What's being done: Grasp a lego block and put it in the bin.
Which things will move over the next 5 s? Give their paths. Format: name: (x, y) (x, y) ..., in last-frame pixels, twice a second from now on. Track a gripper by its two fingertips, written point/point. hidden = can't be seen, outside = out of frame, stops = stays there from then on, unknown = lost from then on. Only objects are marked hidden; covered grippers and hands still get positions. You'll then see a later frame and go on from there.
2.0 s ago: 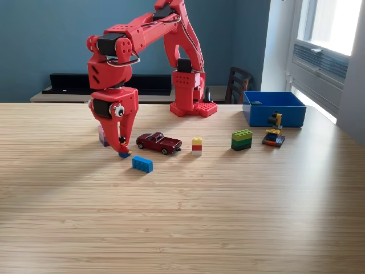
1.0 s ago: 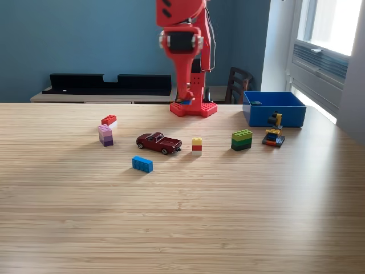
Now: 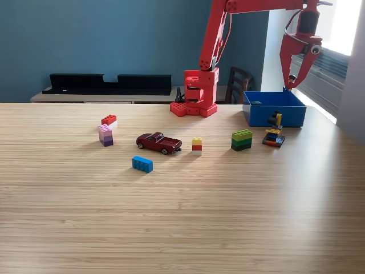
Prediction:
lego minifigure with blue base: (290, 84) (280, 106) hidden hidden hidden hidden hidden hidden hidden hidden hidden
gripper: (290, 88)/(292, 88) (297, 85)/(311, 86) (294, 92)/(295, 92) (209, 112)/(209, 112) (186, 117)/(186, 117) (176, 117)/(176, 117) (129, 113)/(128, 113) (126, 123)/(126, 123) (146, 128)/(139, 131) (146, 152)/(135, 158) (145, 165)/(137, 171)

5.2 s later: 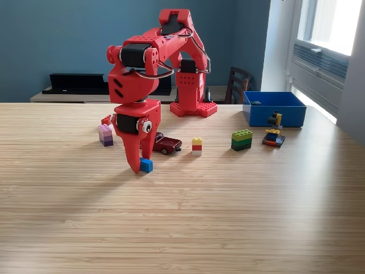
blue lego brick: (143, 164) (143, 163) (162, 120) (229, 101) (283, 86) hidden hidden hidden hidden hidden hidden
gripper: (145, 167)/(139, 171) (144, 167)/(142, 168) (162, 126)/(160, 126) (261, 96)/(263, 96) (282, 88)/(284, 88) (277, 89)/(291, 90) (271, 94)/(271, 94) (214, 116)/(214, 116) (207, 125)/(207, 125) (203, 126)/(203, 126) (203, 127)/(203, 127)

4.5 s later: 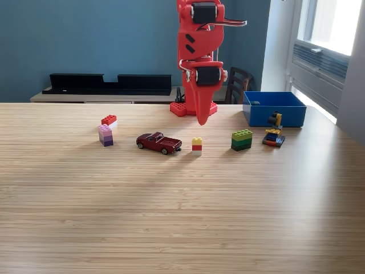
yellow, red and white lego stack: (197, 146) (197, 146) (197, 146) (197, 146) (197, 146) (197, 146) (198, 145) (202, 131) (231, 102) (278, 71) (282, 82)
gripper: (203, 126)/(203, 126) (203, 127)/(203, 127) (201, 127)/(201, 127) (198, 132)/(201, 136) (194, 138)/(197, 144) (191, 148)/(193, 153) (191, 152)/(192, 154) (191, 138)/(192, 140) (222, 109)/(224, 111) (274, 78)/(280, 78) (278, 88)/(283, 89)

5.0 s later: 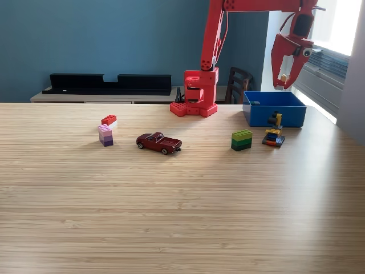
gripper: (278, 88)/(283, 89) (278, 90)/(289, 92) (282, 92)/(282, 92) (232, 104)/(232, 104) (223, 104)/(223, 104) (221, 99)/(221, 99) (239, 103)/(245, 106) (244, 112)/(261, 121) (238, 132)/(255, 142) (239, 144)/(254, 150) (239, 148)/(243, 150)

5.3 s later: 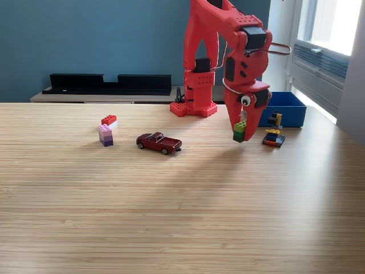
green lego stack: (241, 131) (271, 85) (274, 91) (267, 103) hidden hidden hidden hidden hidden hidden hidden
gripper: (239, 140)/(243, 142) (267, 95)/(272, 96) (274, 89)/(278, 90) (271, 88)/(282, 91) (277, 89)/(278, 89) (237, 99)/(237, 99) (226, 103)/(226, 103) (219, 108)/(219, 108) (175, 127)/(168, 131) (169, 131)/(158, 139) (169, 128)/(160, 131)

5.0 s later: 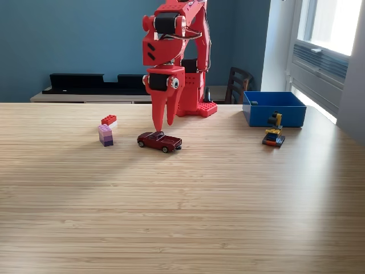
dark red toy pickup truck: (160, 142) (160, 142) (160, 142) (160, 142) (160, 142) (159, 139) (189, 111) (270, 83) (288, 74) (279, 90) (273, 107)
gripper: (169, 128)/(160, 131) (171, 135)/(164, 139) (167, 136)/(157, 141) (162, 140)/(152, 142) (162, 145)/(152, 149) (159, 143)/(152, 147) (182, 115)/(178, 120) (262, 90)/(270, 92) (282, 81)/(293, 81) (270, 86)/(284, 88) (271, 88)/(278, 89)

